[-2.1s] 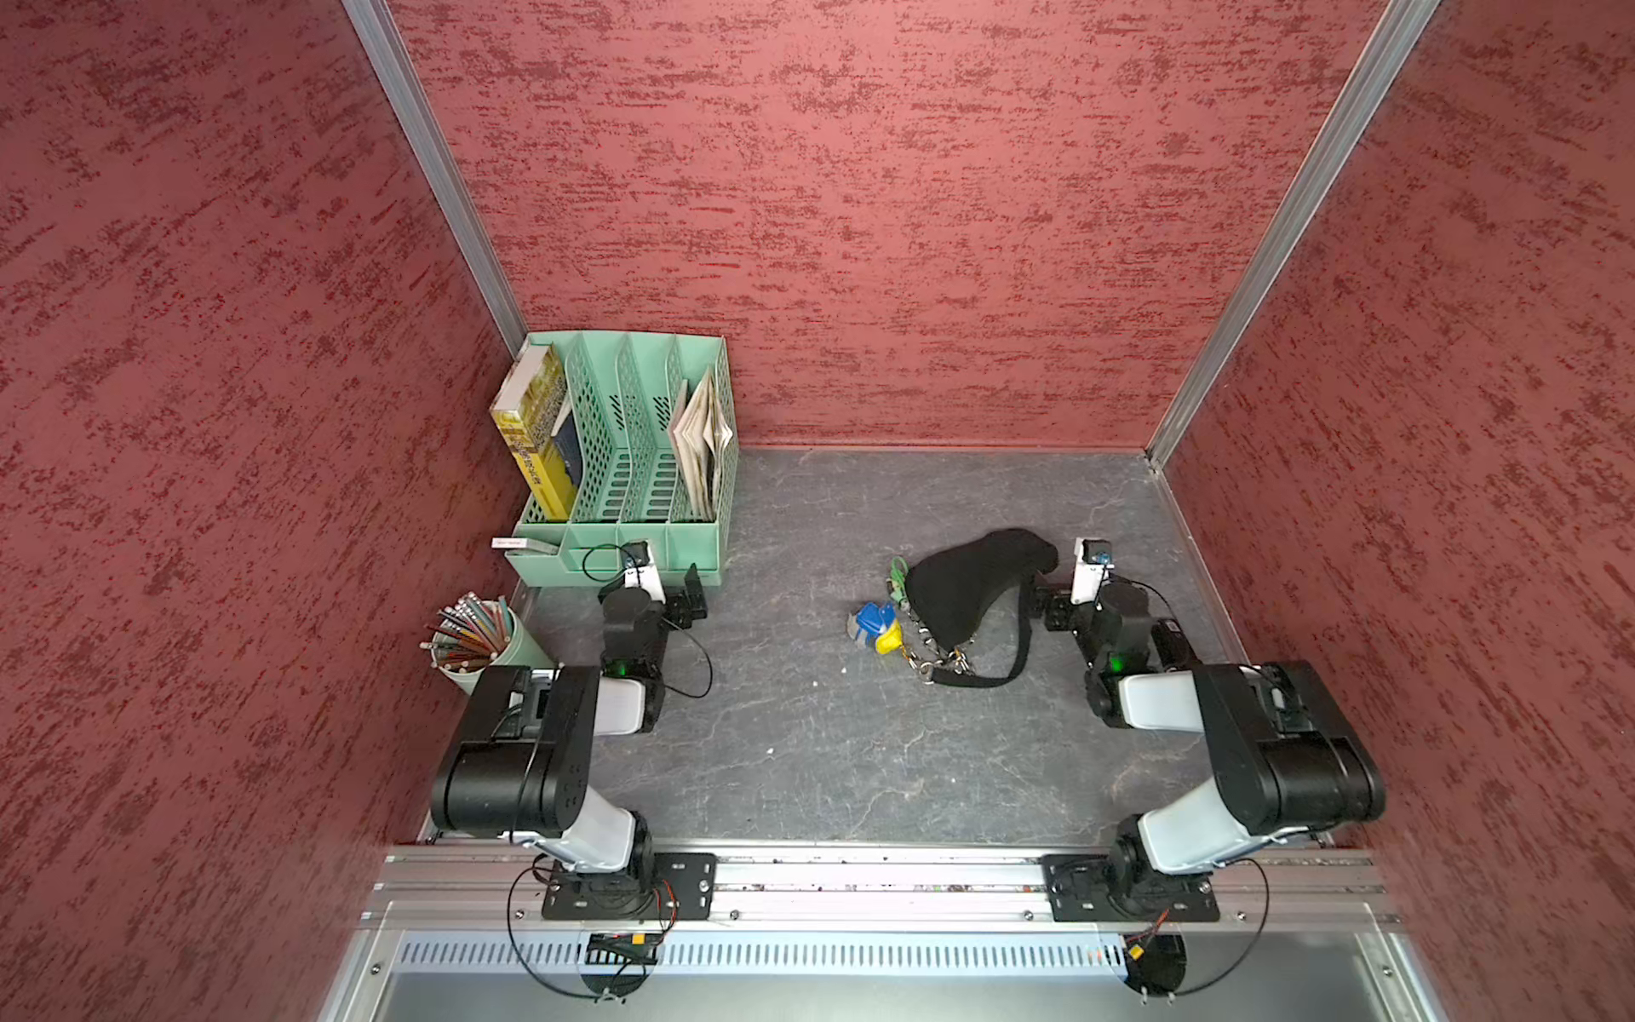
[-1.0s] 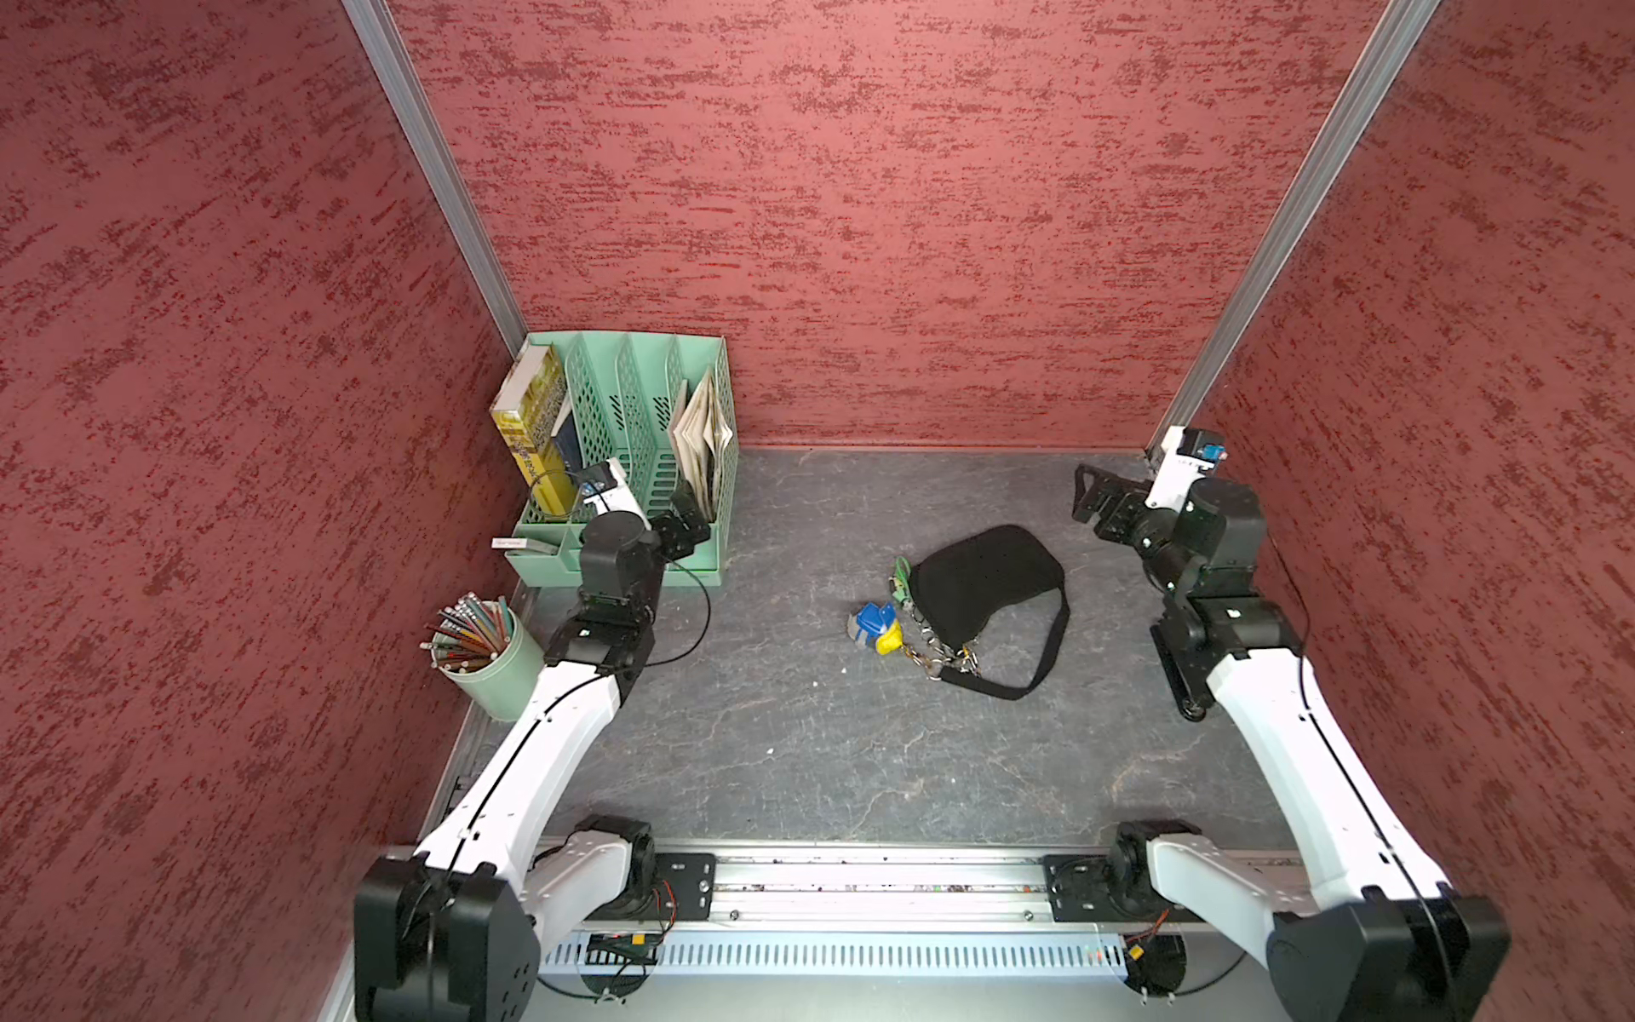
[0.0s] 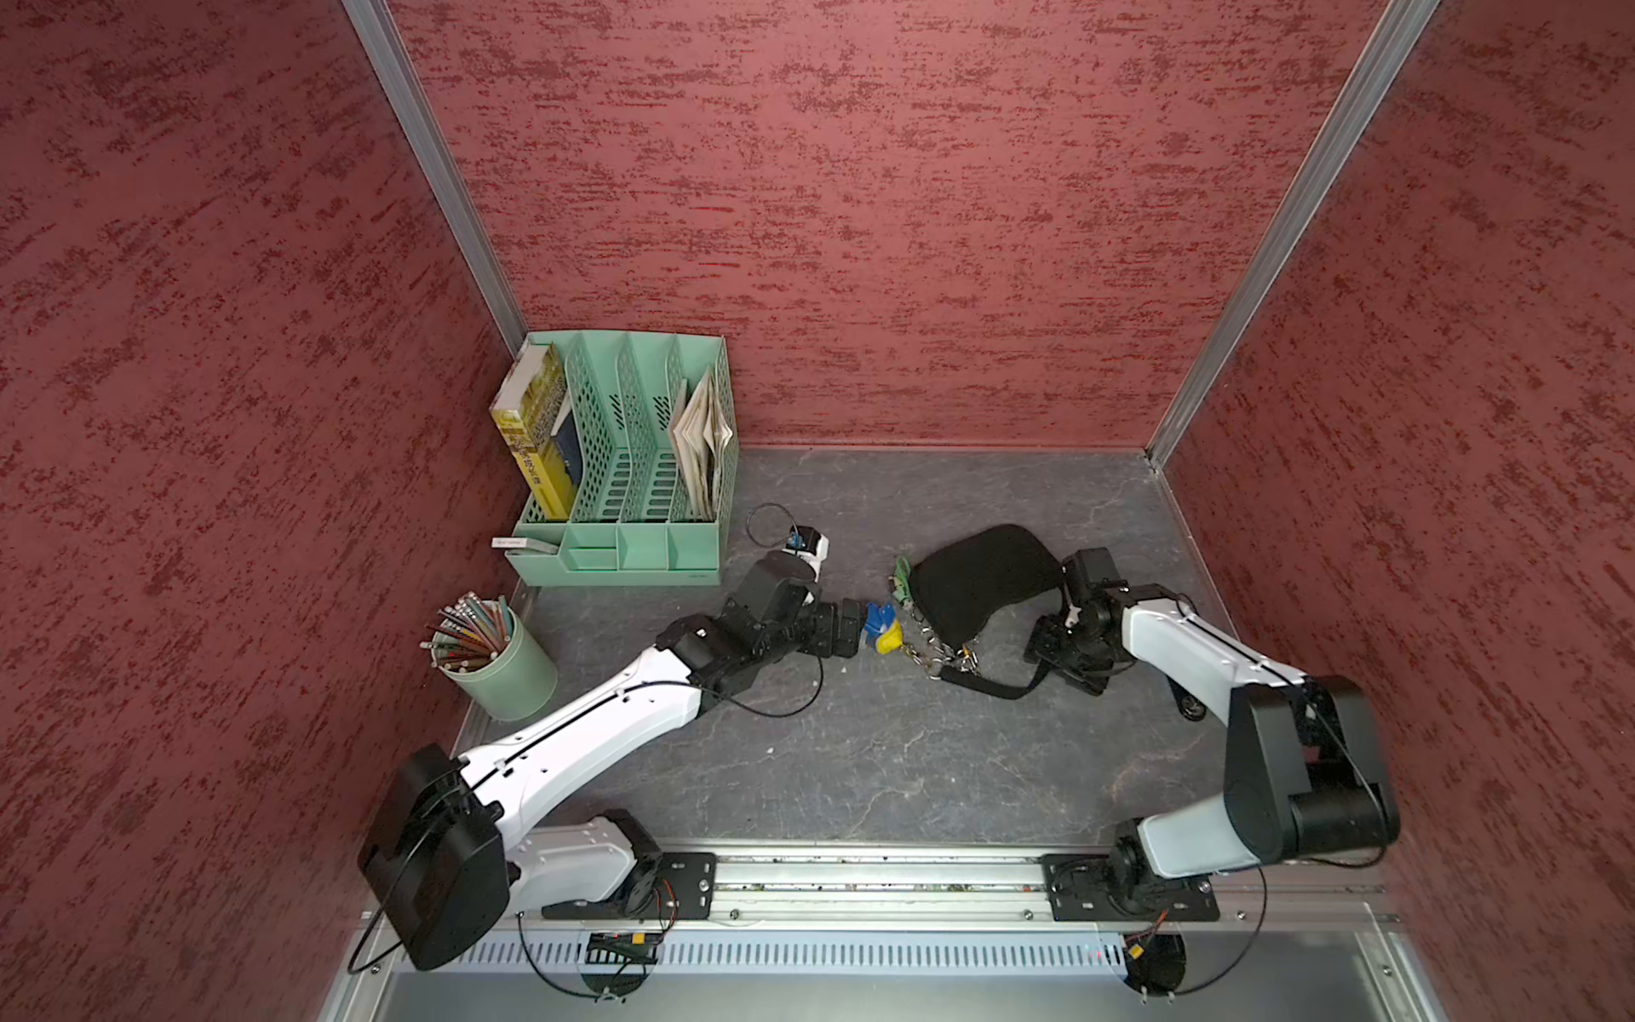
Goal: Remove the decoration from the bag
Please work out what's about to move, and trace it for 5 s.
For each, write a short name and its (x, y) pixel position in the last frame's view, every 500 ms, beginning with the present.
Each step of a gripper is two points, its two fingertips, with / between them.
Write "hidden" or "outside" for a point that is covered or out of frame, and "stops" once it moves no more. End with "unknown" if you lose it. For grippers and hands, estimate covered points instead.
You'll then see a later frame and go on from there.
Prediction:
black bag with strap: (984, 585) (983, 586) (981, 593) (990, 607) (983, 606) (957, 601) (1057, 651) (1020, 682) (1027, 678) (1017, 672) (1004, 682)
yellow and blue doll charm: (876, 626) (878, 627) (894, 634) hidden (991, 692) (987, 699) (977, 702) (958, 688) (962, 691) (948, 680) (939, 682)
robot's left gripper: (804, 602)/(865, 614) (816, 600)/(876, 614) (884, 614)/(941, 656) (963, 622)/(995, 659) (996, 637)/(1018, 667) (1006, 624)/(1028, 656) (981, 626)/(1009, 672) (940, 605)/(974, 655) (955, 612)/(978, 660) (976, 615)/(988, 651) (982, 619)/(987, 635)
robot's right gripper: (1028, 658)/(1067, 680) (1038, 670)/(1041, 671) (1043, 608)/(1044, 608) (1046, 575)/(1047, 576) (1047, 577)/(1047, 577) (1042, 575)/(1042, 576) (1036, 568)/(1037, 569) (1034, 558)/(1035, 559) (1026, 552)/(1026, 553) (1010, 547)/(1010, 547) (1010, 545)/(1010, 545)

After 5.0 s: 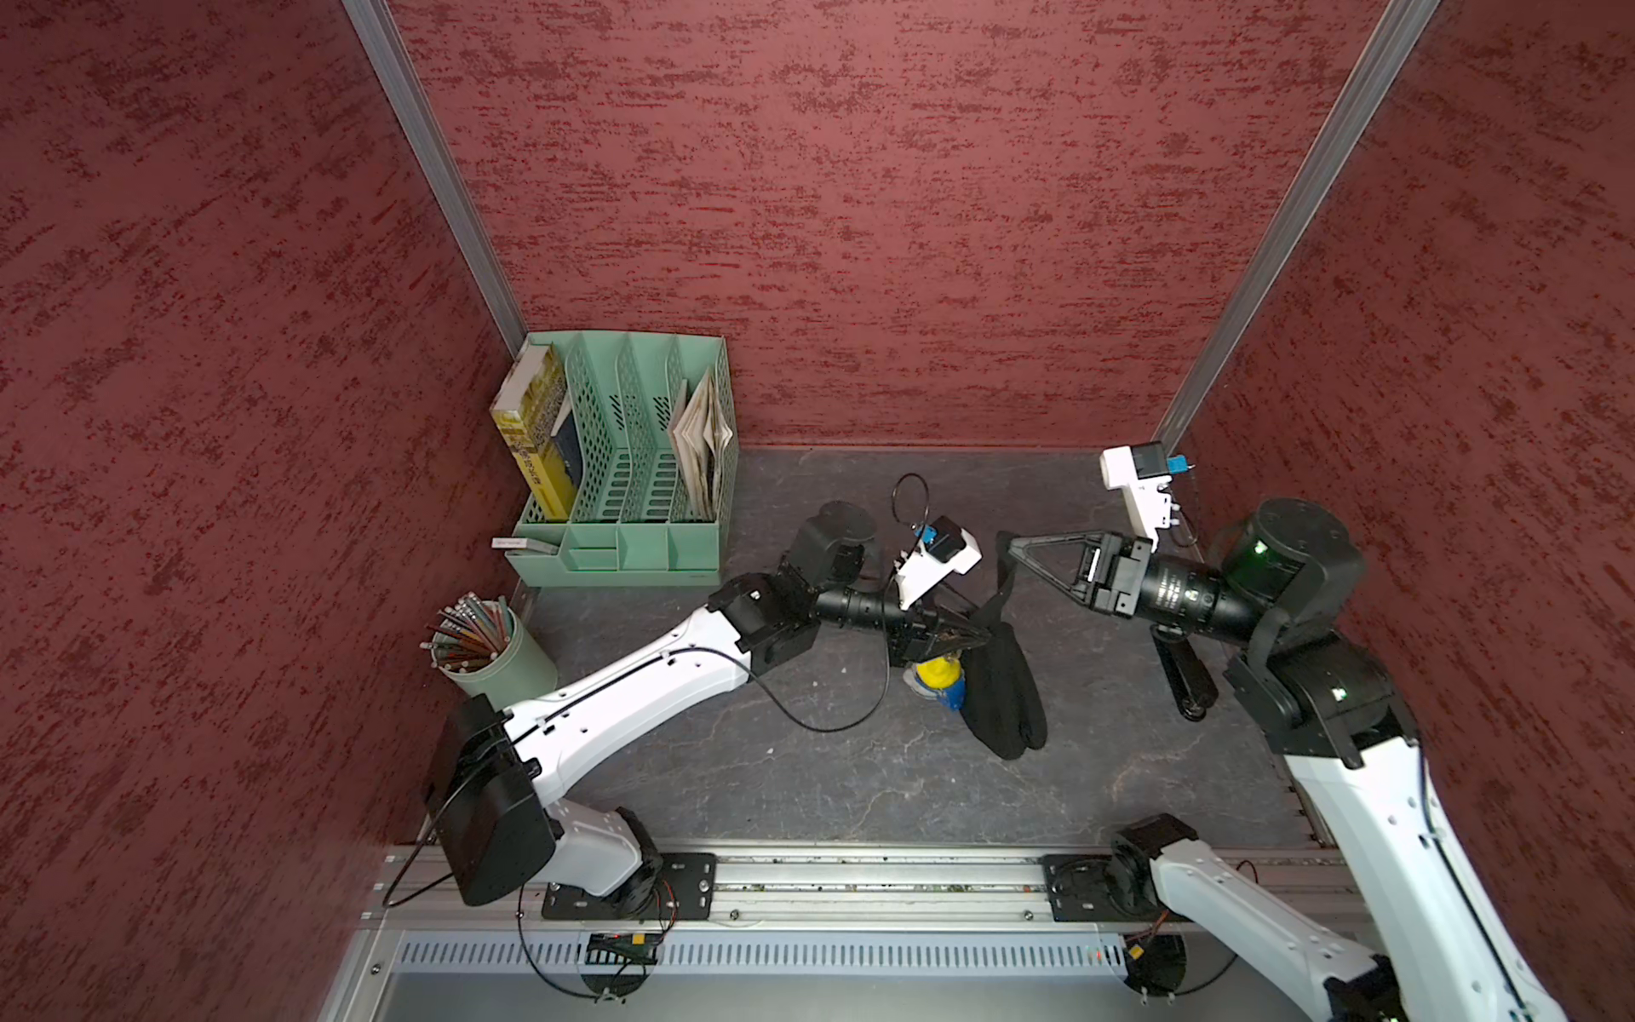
black bag with strap: (1001, 682) (1020, 692) (1004, 723) (889, 669) (831, 703) (826, 715) (843, 697) (837, 706) (852, 694) stops
yellow and blue doll charm: (938, 680) (945, 697) (925, 695) (905, 638) (902, 645) (890, 674) (901, 675) (900, 671) (904, 668) (920, 690) (924, 677)
green keychain charm: hidden hidden (879, 700) (871, 731) (931, 730) (889, 776) (871, 780) (871, 788) (902, 751) (887, 783) (905, 758)
robot's left gripper: (981, 617)/(987, 637) (978, 629)/(978, 630) (945, 594)/(945, 595) (913, 560)/(913, 561) (905, 578)/(905, 579) (899, 588)/(900, 589) (903, 564)/(904, 565) stops
robot's right gripper: (1010, 546)/(1010, 546) (1017, 540)/(1017, 540) (1023, 569)/(1025, 560) (966, 614)/(965, 596) (923, 662)/(914, 621) (907, 672)/(895, 635) (898, 684)/(883, 644) (897, 667)/(888, 638) (899, 661)/(891, 635) stops

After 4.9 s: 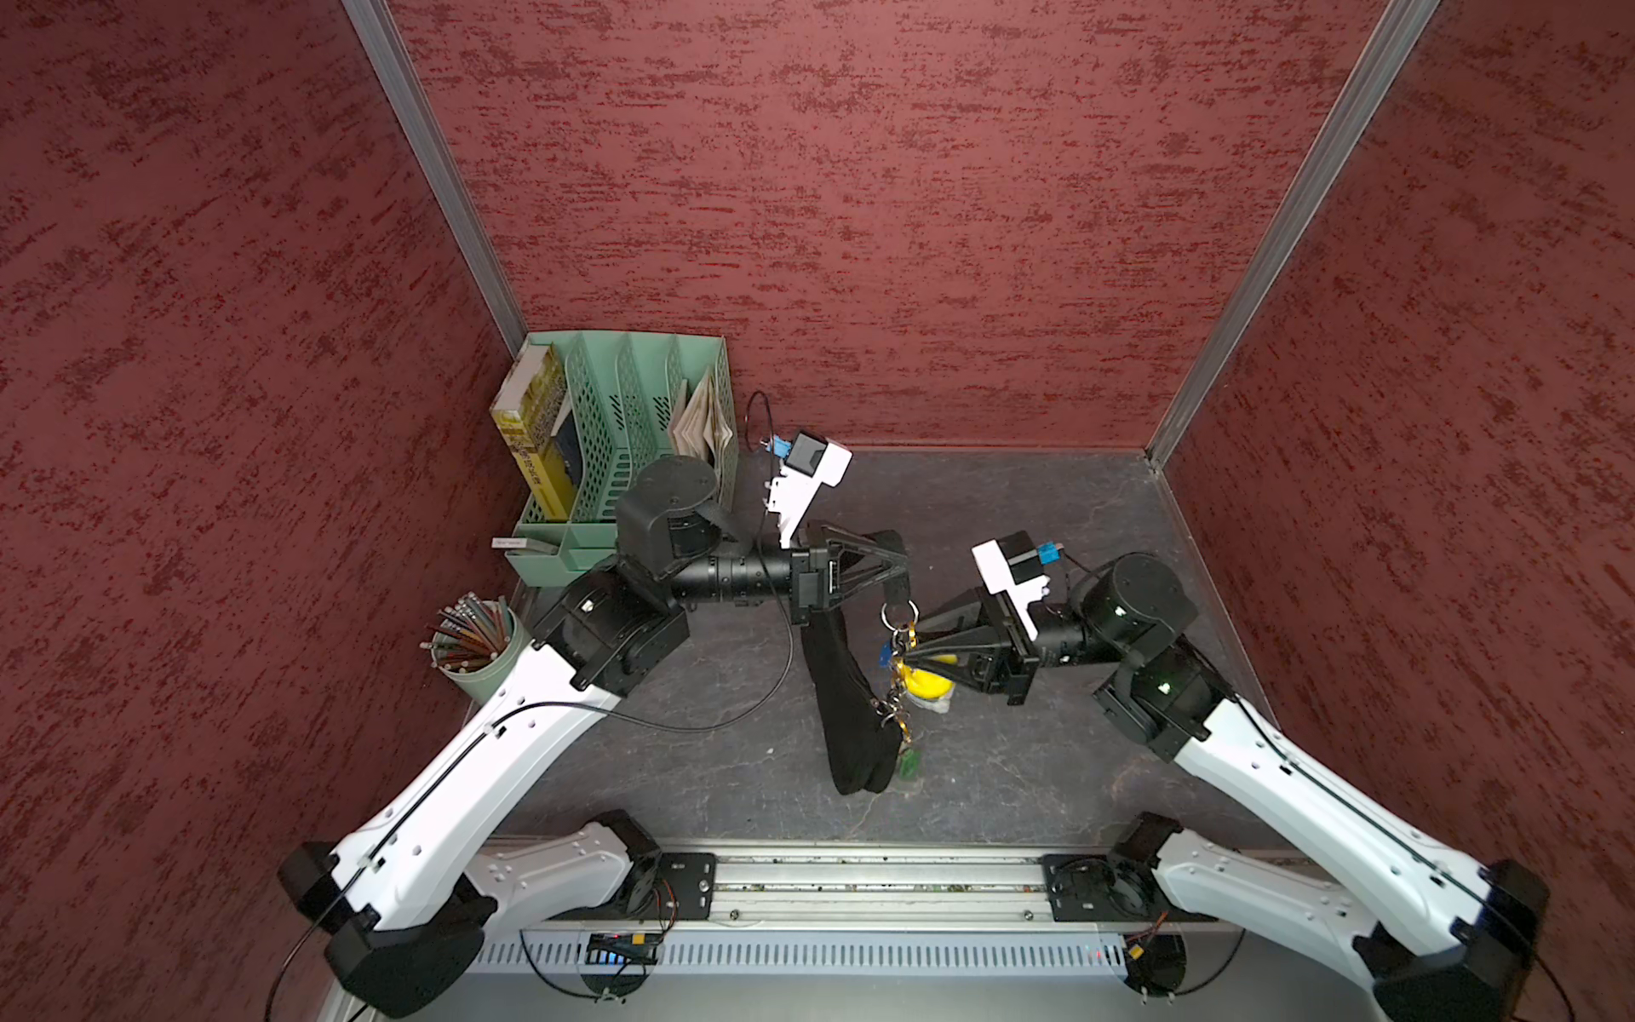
yellow and blue doll charm: (925, 677) (917, 675) (912, 677) (910, 691) (915, 682) (897, 715) (902, 708) (915, 685) (921, 689) (924, 689) (926, 675)
green keychain charm: (907, 754) (889, 784) (899, 772) (888, 790) (884, 769) (874, 777) (894, 761) stops

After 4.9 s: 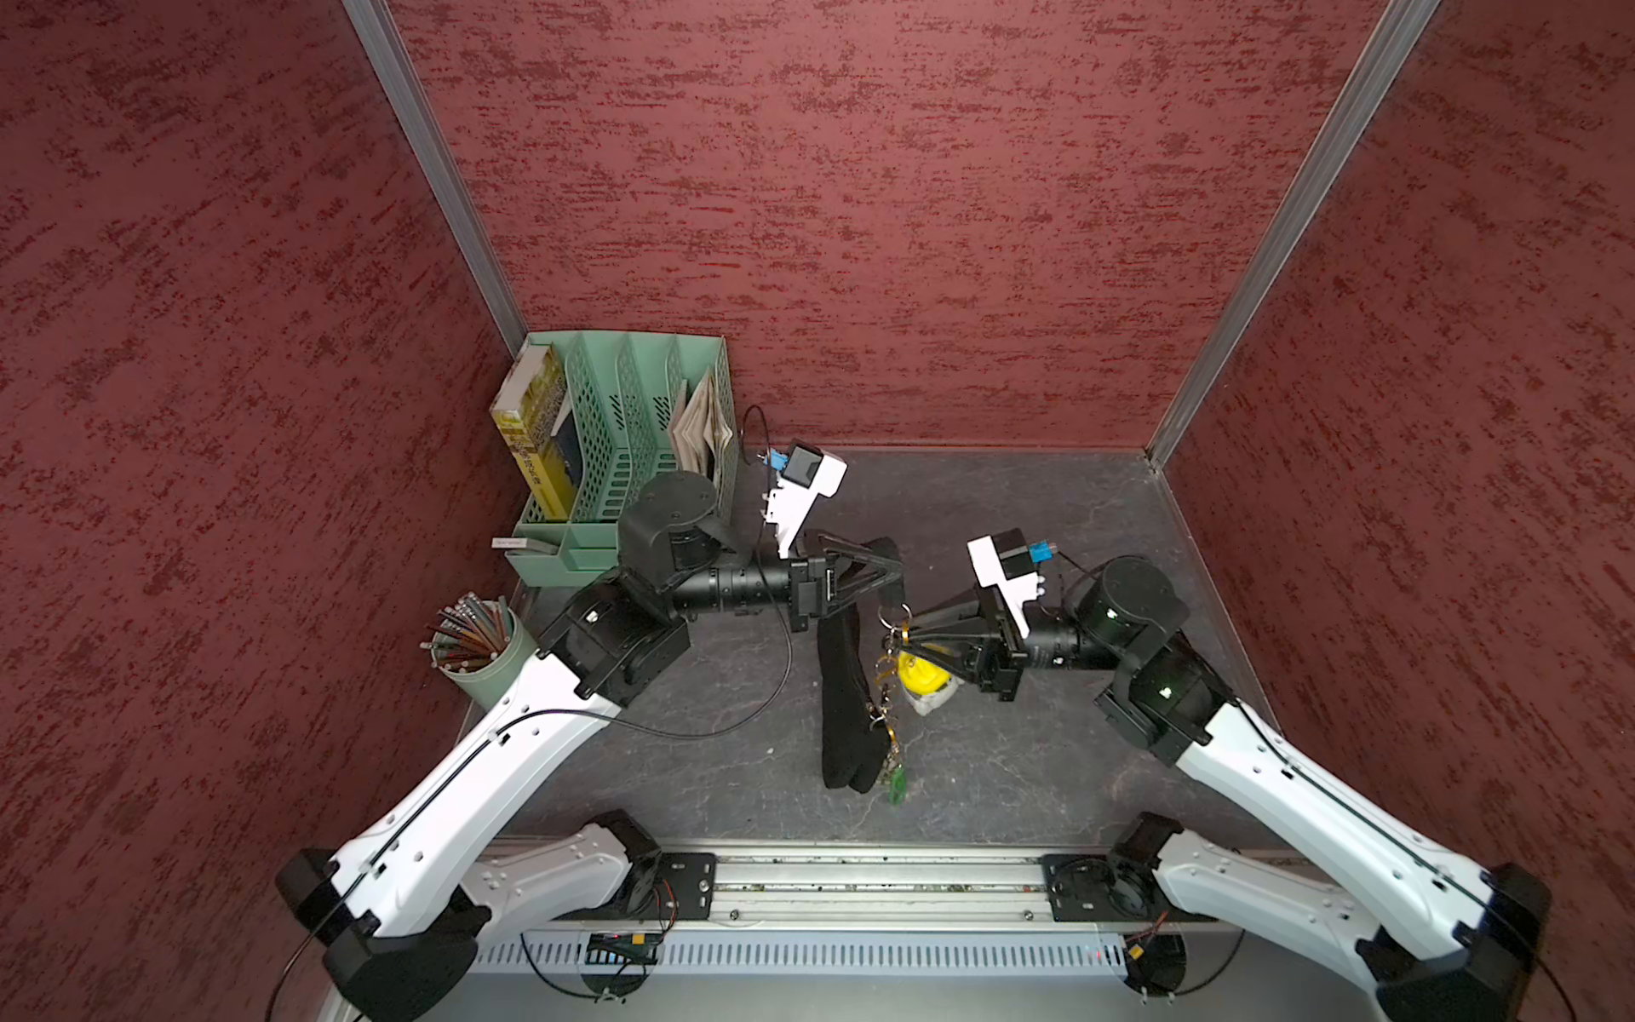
black bag with strap: (851, 703) (857, 690) (856, 710) (864, 691) (815, 662) (812, 682) (812, 669) (812, 668) (820, 668) (819, 662) (809, 655)
yellow and blue doll charm: (927, 677) (921, 664) (920, 658) (932, 640) (932, 616) (955, 629) (955, 629) (955, 629) (943, 613) (958, 607) (972, 599)
green keychain charm: (894, 774) (903, 746) (909, 765) (907, 768) (869, 723) (879, 728) (872, 727) (872, 726) (887, 733) (882, 734) (861, 729)
robot's left gripper: (899, 567)/(899, 567) (901, 588)/(901, 588) (910, 590)/(910, 591) (902, 575)/(902, 576) (867, 551)/(867, 551) (857, 547)/(858, 547) (853, 544)/(854, 545) (853, 546)/(854, 546) (857, 543)/(858, 543) (861, 568)/(873, 566) (903, 570)/(945, 594)
robot's right gripper: (898, 640)/(896, 629) (897, 618)/(898, 613) (899, 614)/(900, 609) (912, 598)/(914, 595) (931, 576)/(935, 575) (942, 593)/(968, 596) (931, 586)/(967, 593) (948, 587)/(962, 590) (936, 579)/(970, 585) (951, 570)/(986, 576) (959, 555)/(991, 565)

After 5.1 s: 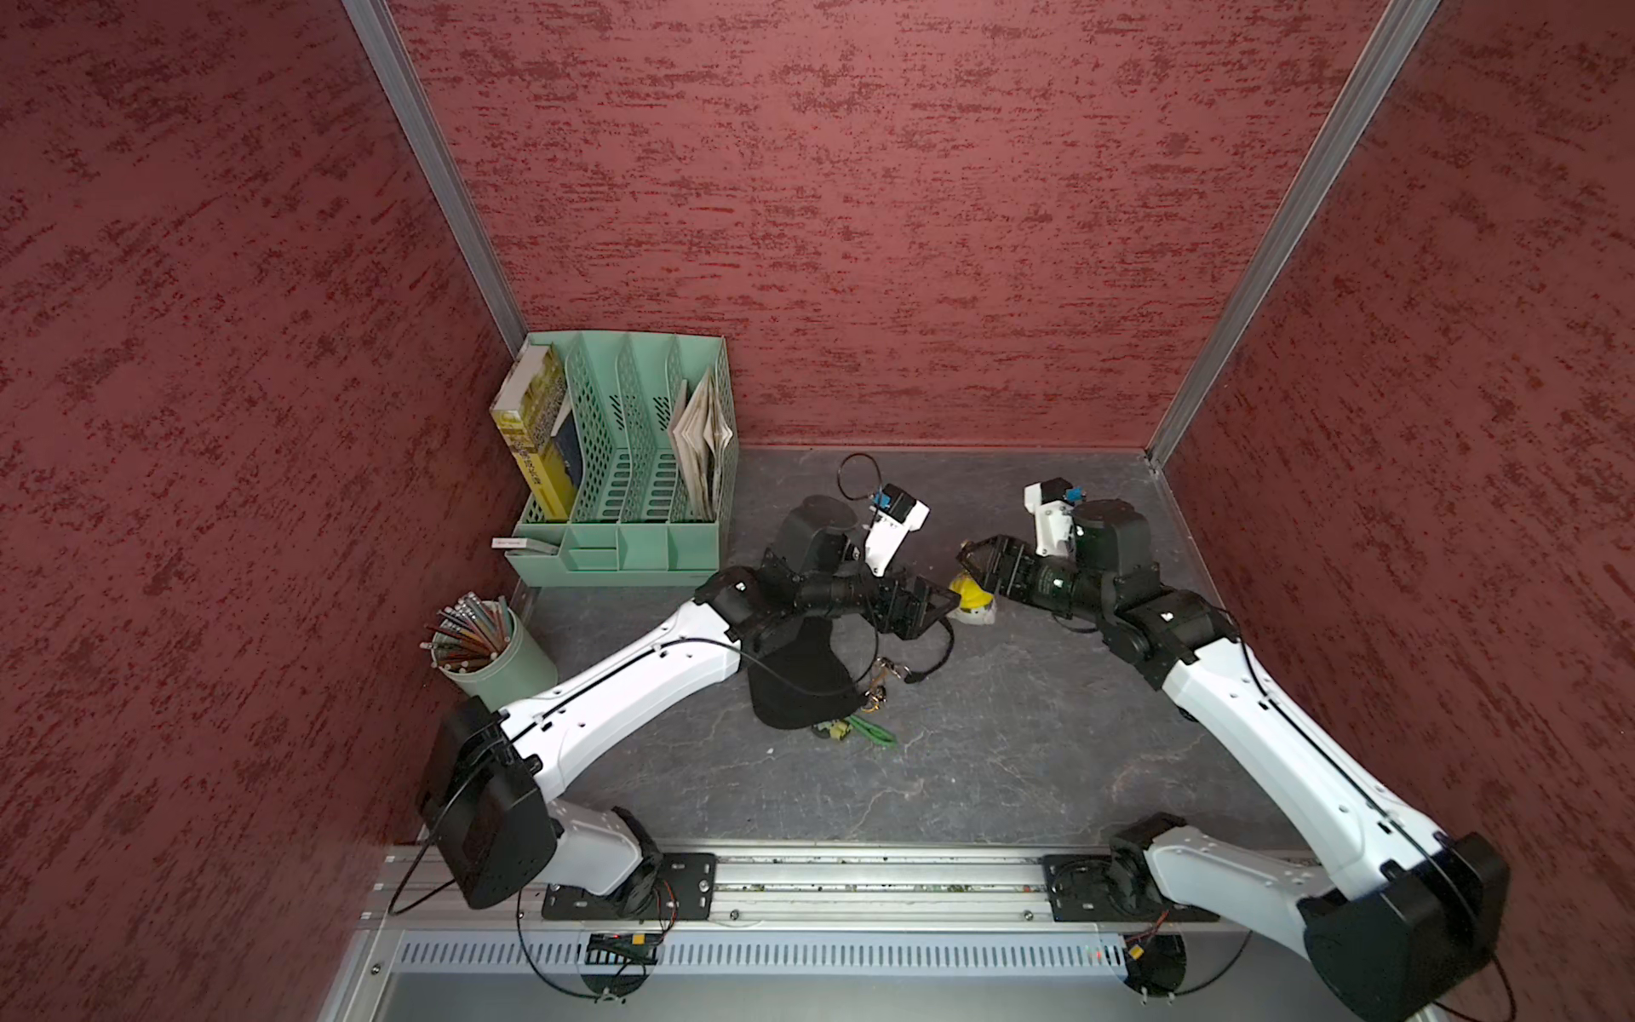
black bag with strap: (807, 654) (807, 654) (807, 654) (807, 654) (807, 654) (807, 654) (807, 654) (807, 654) (807, 654) (839, 643) (864, 633)
yellow and blue doll charm: (973, 598) (973, 552) (978, 542) (910, 511) hidden (802, 524) stops
robot's left gripper: (914, 569)/(956, 599) (954, 560)/(981, 583) (972, 555)/(975, 557) (901, 521)/(904, 522) (795, 543)/(800, 542) (752, 539)/(800, 530) (756, 538)/(809, 529) (780, 539)/(835, 535) (806, 548)/(859, 559) (869, 579)/(899, 611) (913, 607)/(934, 640)
robot's right gripper: (960, 552)/(991, 564) (967, 539)/(990, 558) (982, 541)/(1010, 560) (1007, 551)/(1046, 560) (969, 568)/(1008, 584) (947, 622)/(985, 642) (921, 645)/(960, 661) (918, 645)/(947, 655) (939, 623)/(941, 624) (948, 537)/(949, 538) (948, 519)/(949, 519)

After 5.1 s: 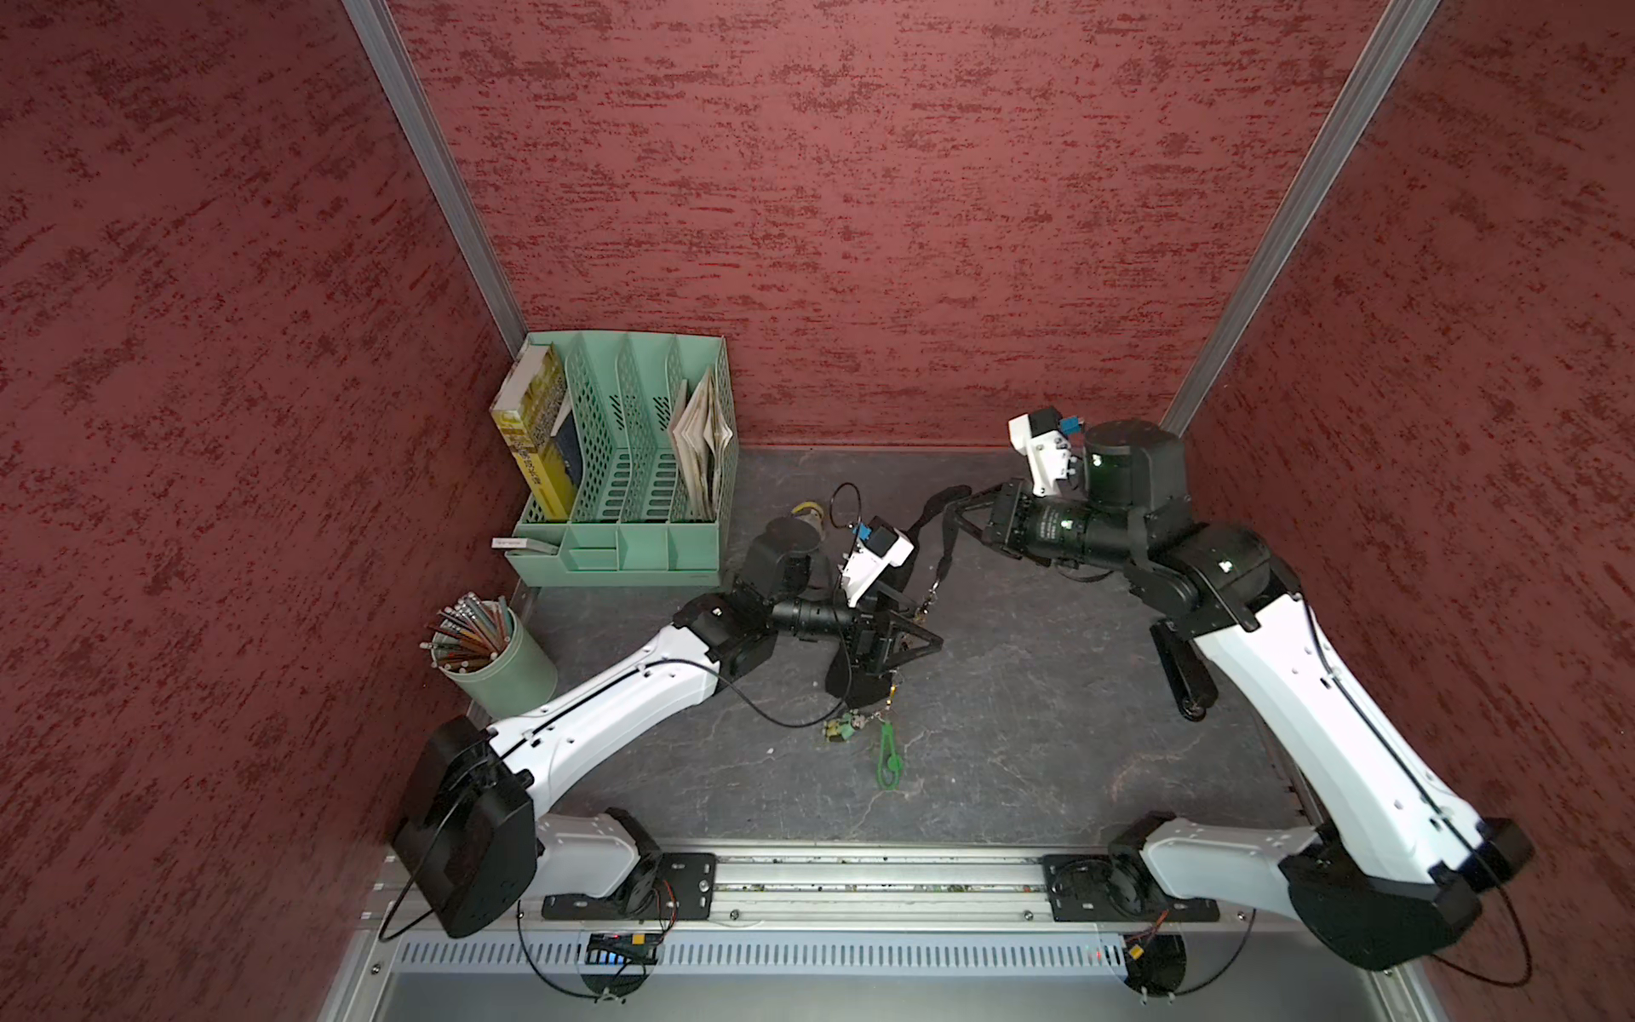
black bag with strap: (869, 631) (929, 593) (886, 552) (938, 577) (938, 588) (924, 661) (923, 700) (898, 694) (861, 693) (844, 696) (835, 700)
green keychain charm: (874, 738) (944, 711) (912, 710) (935, 726) (925, 721) (955, 764) hidden hidden (899, 669) (893, 682) (886, 695)
robot's left gripper: (920, 612)/(939, 645) (929, 627)/(943, 658) (933, 637)/(947, 666) (936, 642)/(944, 659) (943, 648)/(946, 655) (958, 689)/(959, 689) (954, 669)/(954, 670) (937, 631)/(937, 631) (891, 604)/(891, 604) (857, 592)/(857, 592) (864, 614)/(864, 615)
robot's right gripper: (949, 509)/(950, 509) (954, 479)/(956, 479) (956, 473)/(957, 473) (958, 472)/(959, 472) (966, 463)/(967, 463) (950, 449)/(951, 450) (884, 479)/(917, 493) (943, 498)/(976, 492) (977, 515)/(1019, 531) (981, 540)/(997, 544) (934, 640)/(921, 592)

